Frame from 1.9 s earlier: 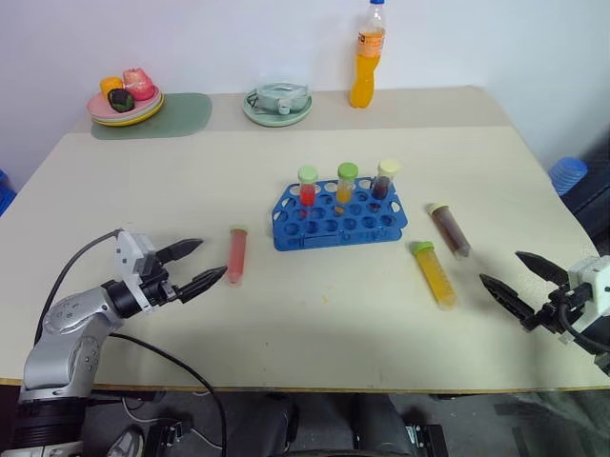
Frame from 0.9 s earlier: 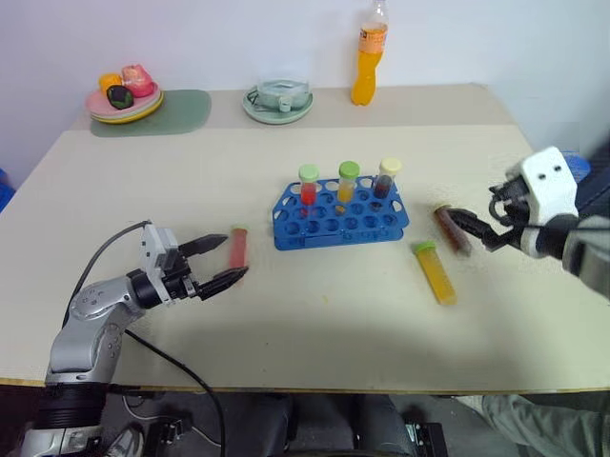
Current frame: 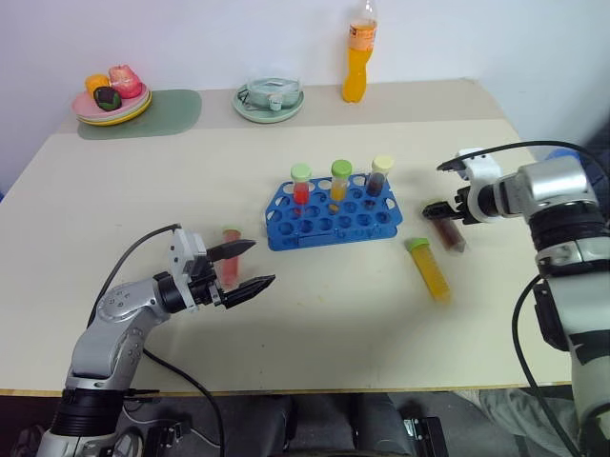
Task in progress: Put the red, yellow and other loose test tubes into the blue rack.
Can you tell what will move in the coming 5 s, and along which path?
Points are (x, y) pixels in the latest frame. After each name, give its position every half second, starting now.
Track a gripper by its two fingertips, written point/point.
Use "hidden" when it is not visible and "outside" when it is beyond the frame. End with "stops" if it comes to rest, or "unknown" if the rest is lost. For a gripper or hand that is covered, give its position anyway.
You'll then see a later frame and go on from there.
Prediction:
brown test tube with cream cap: (444, 227) (453, 224) (422, 212) (393, 193) (381, 186) (376, 189) (379, 203) (383, 207) (388, 208) stops
yellow test tube with green cap: (428, 270) (428, 270) (428, 270) (428, 270) (420, 270) (416, 269) (419, 269) (425, 270) (431, 272) (431, 272) (441, 272)
left gripper: (256, 242)/(276, 276) (259, 248)/(279, 283) (260, 247)/(280, 280) (259, 228)/(282, 258) (258, 222)/(282, 252) (256, 222)/(280, 252) (256, 223)/(281, 252) (263, 224)/(287, 254) (270, 226)/(293, 255) (269, 231)/(291, 261) (264, 235)/(288, 265)
right gripper: (422, 213)/(428, 207) (431, 213)/(437, 205) (402, 203)/(412, 193) (378, 180)/(401, 174) (369, 173)/(394, 169) (365, 176)/(390, 174) (357, 190)/(388, 176) (406, 231)/(417, 226) (417, 251)/(423, 247) (402, 265)/(410, 259) (418, 265)/(428, 252)

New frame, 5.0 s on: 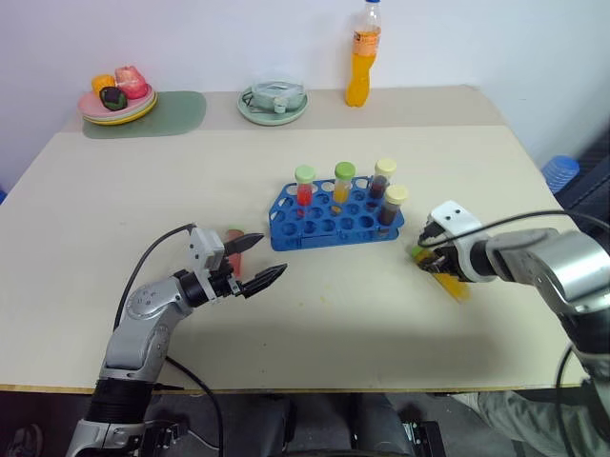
brown test tube with cream cap: (391, 209) (388, 209) (380, 208) (378, 208) (376, 207) (381, 207) (384, 208) (387, 209) (389, 210) stops
yellow test tube with green cap: (441, 272) (355, 210) (335, 189) (337, 196) (332, 205) (339, 212) (343, 213) (346, 212) (349, 213) stops
red test tube with light green cap: (234, 258) (232, 258) (225, 259) (225, 259) (222, 261) (226, 259) (228, 258) (230, 257) (231, 255) (233, 253) (218, 255)
left gripper: (264, 235)/(288, 265) (262, 235)/(284, 264) (256, 227)/(280, 255) (255, 224)/(280, 252) (251, 229)/(276, 256) (241, 215)/(270, 238) (238, 206)/(254, 220) (236, 211)/(243, 218) (232, 225)/(244, 230) (227, 238)/(244, 242) (220, 238)/(230, 239)
right gripper: (418, 265)/(428, 252) (336, 199)/(361, 186) (321, 176)/(347, 171) (322, 184)/(347, 179) (317, 196)/(341, 181) (329, 222)/(356, 197) (358, 246)/(379, 211) (378, 266)/(392, 224) (379, 272)/(393, 231) stops

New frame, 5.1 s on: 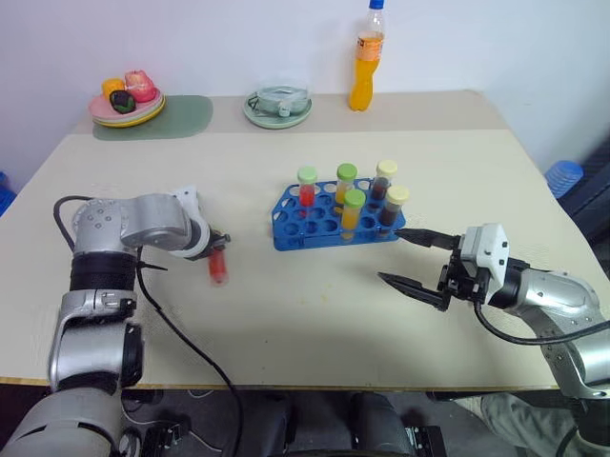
red test tube with light green cap: (216, 255) (240, 182) (297, 182) (311, 202) (314, 206) (316, 205) (318, 204) (316, 205) (314, 213) (311, 215) (311, 218)
left gripper: (220, 237)/(230, 238) (234, 169)/(254, 175) (290, 170)/(312, 180) (304, 191)/(323, 201) (309, 194)/(327, 204) (310, 195)/(330, 204) (313, 194)/(332, 204) (310, 194)/(329, 203) (307, 202)/(329, 216) (298, 198)/(332, 230) (280, 203)/(309, 233)
right gripper: (377, 273)/(394, 232) (377, 274)/(392, 234) (395, 281)/(413, 244) (398, 276)/(418, 240) (398, 274)/(419, 238) (397, 273)/(419, 238) (397, 273)/(419, 237) (396, 272)/(417, 236) (396, 273)/(417, 237) (396, 271)/(419, 237) (396, 257)/(423, 228)

